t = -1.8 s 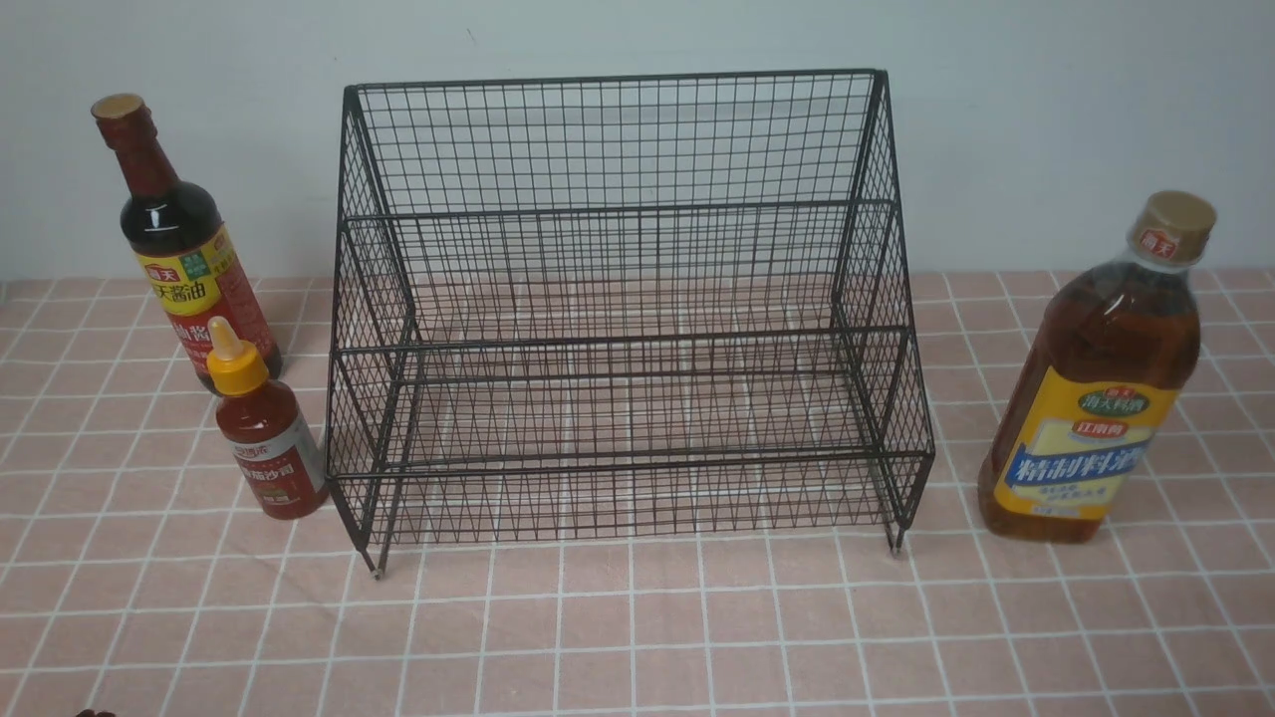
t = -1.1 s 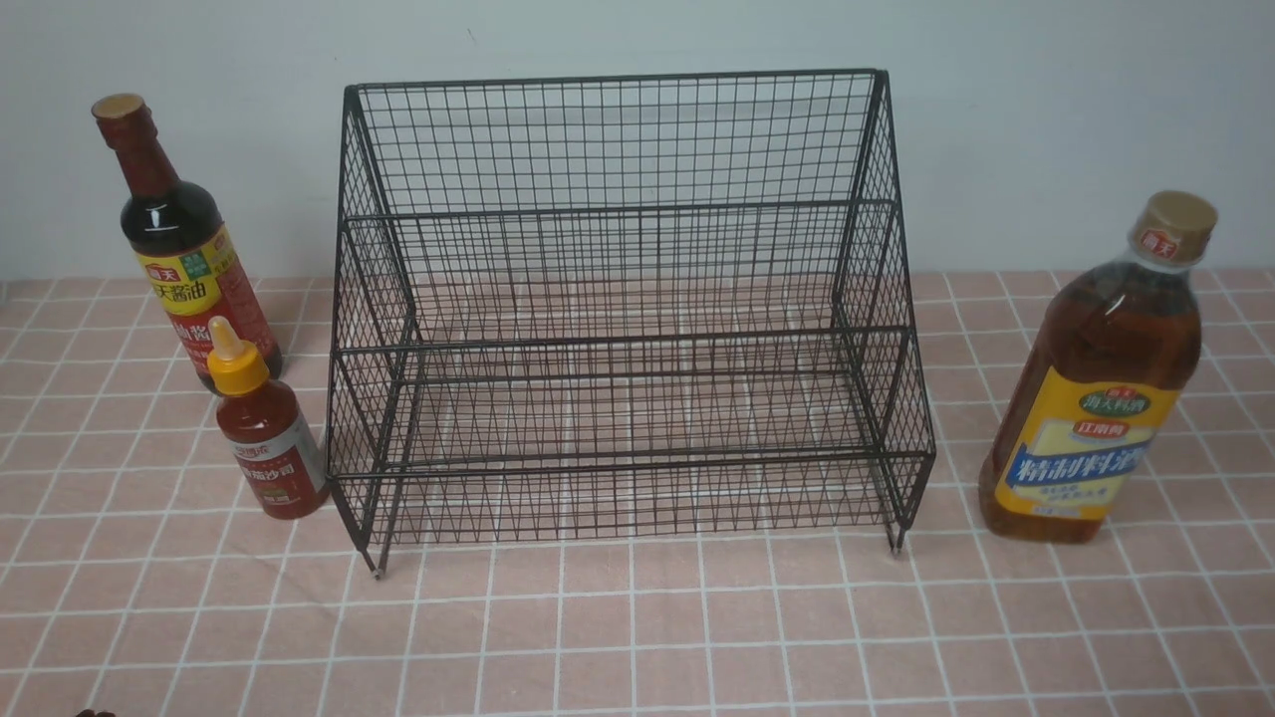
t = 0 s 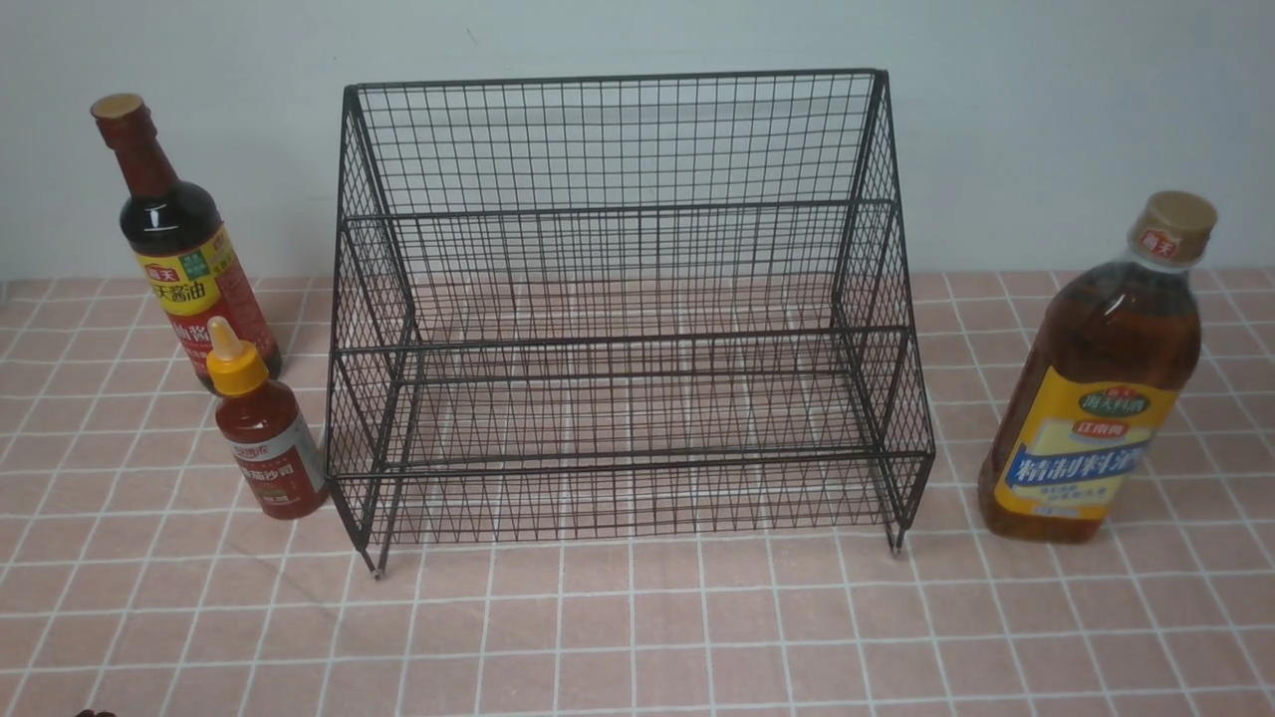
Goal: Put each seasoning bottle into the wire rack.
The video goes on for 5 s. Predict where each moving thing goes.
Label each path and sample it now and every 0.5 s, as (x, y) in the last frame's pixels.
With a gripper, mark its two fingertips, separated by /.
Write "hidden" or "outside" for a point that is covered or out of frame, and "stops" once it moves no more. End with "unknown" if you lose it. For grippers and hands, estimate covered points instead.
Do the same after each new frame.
large amber cooking wine bottle: (1098, 378) (1098, 378) (1098, 378) (1142, 252) (1042, 88) (919, 35) (856, 33) (813, 66) (800, 153) (782, 196) (773, 201)
robot's right gripper: outside (1198, 123)/outside (1088, 207)/(1165, 203) (1135, 165)/(1195, 153) outside outside outside outside outside (748, 22)/(795, 12) outside

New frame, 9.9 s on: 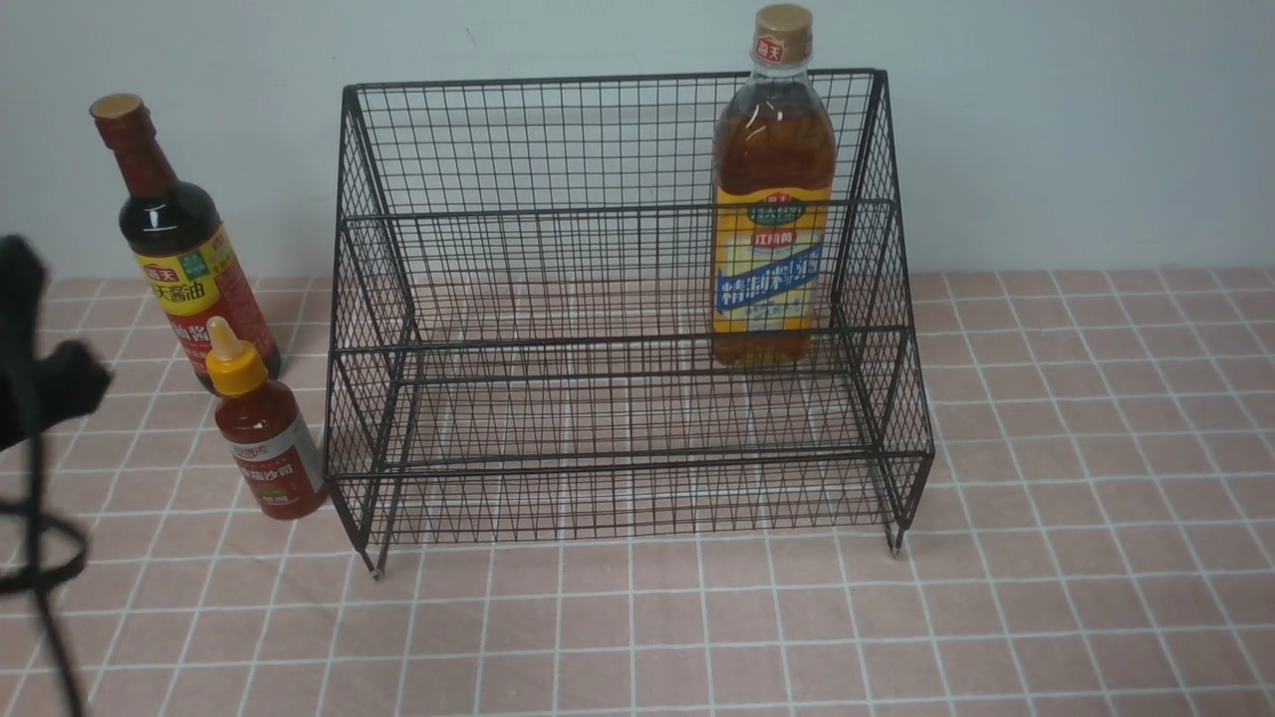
red sauce bottle with yellow cap: (265, 428) (265, 428) (265, 428) (243, 421) (206, 368) (256, 317) (406, 368) (429, 429) stops
robot's left gripper: outside/(26, 253) (95, 280)/(195, 255) (168, 322)/(260, 305) (212, 346)/(252, 340) (140, 240)/(189, 238) (288, 199)/(340, 208) (402, 263)/(447, 273) (431, 331)/(472, 342) (400, 315)/(470, 324) (353, 129)/(365, 129) outside

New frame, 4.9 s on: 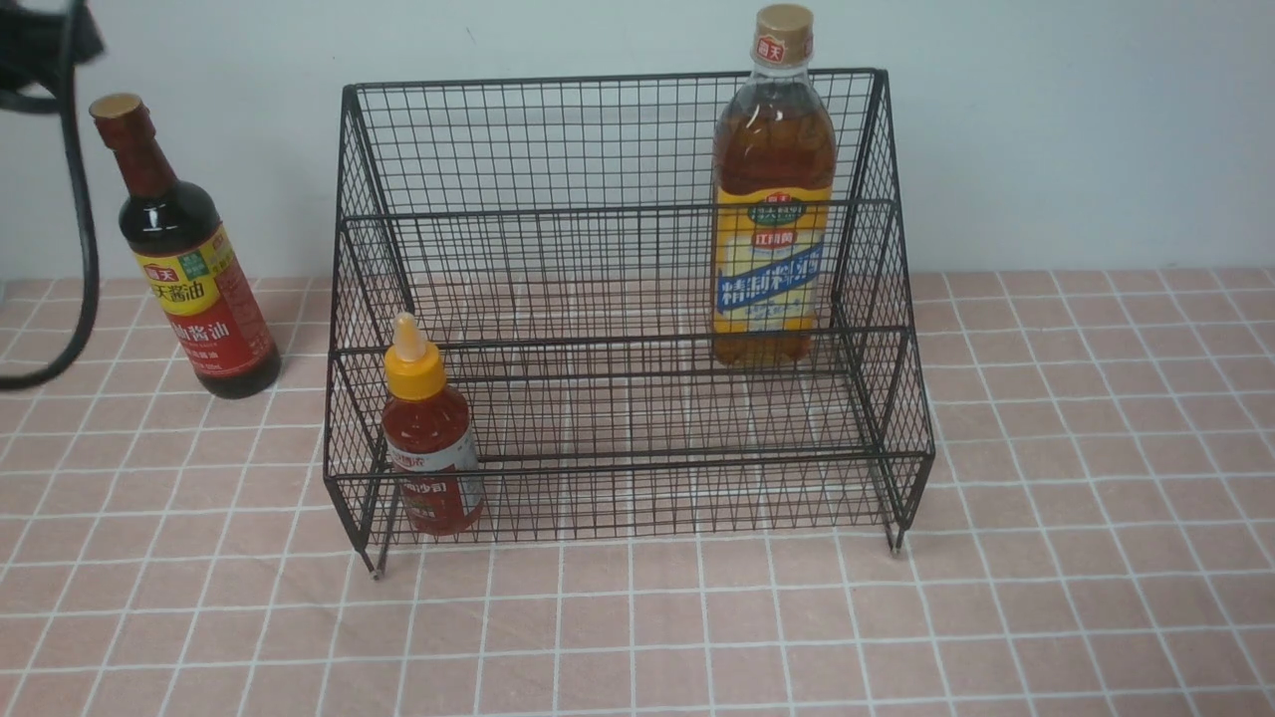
dark soy sauce bottle: (189, 261) (189, 261) (189, 261) (145, 185) (84, 81) (185, 68) (402, 108) (504, 161) (530, 222) (556, 284) (562, 297)
robot's left gripper: outside outside (77, 115)/(169, 100) (135, 156)/(175, 150) outside outside outside outside (566, 143)/(606, 150) (574, 178)/(613, 186) (536, 81)/(602, 92)

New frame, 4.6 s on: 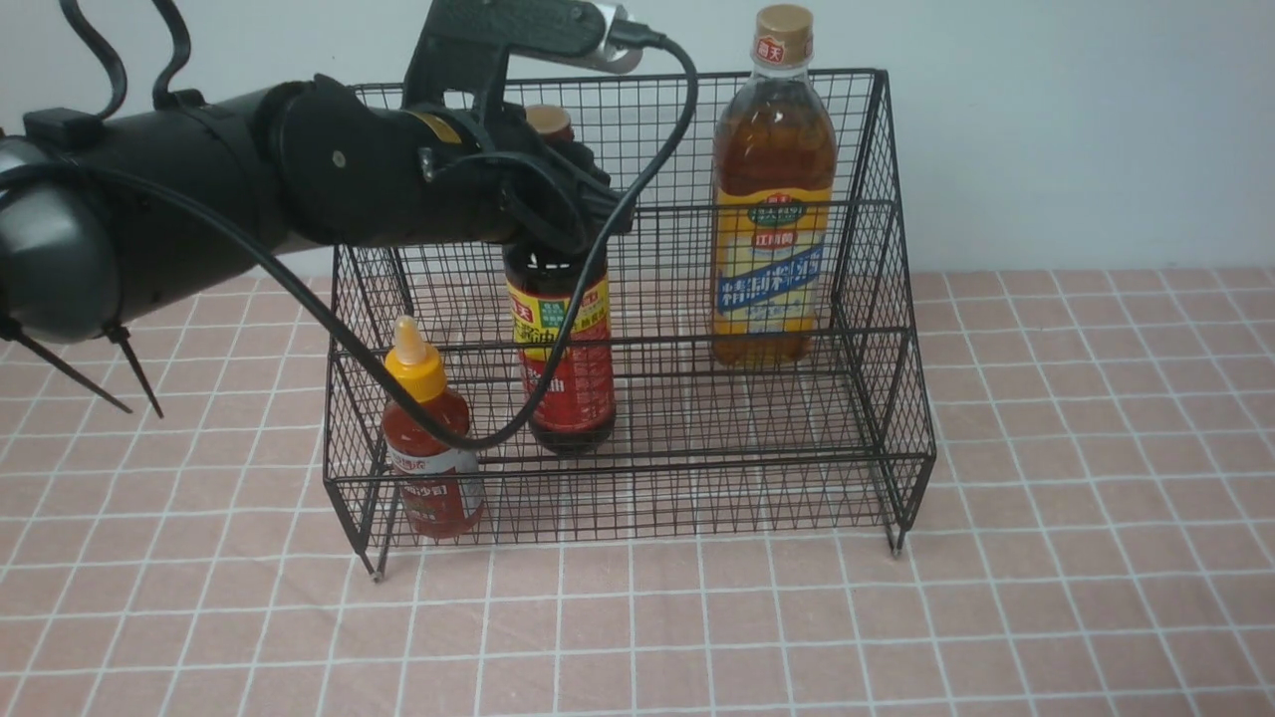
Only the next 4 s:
robot's left gripper: (574, 181)/(615, 189) (523, 48)/(585, 57) outside outside outside outside stops

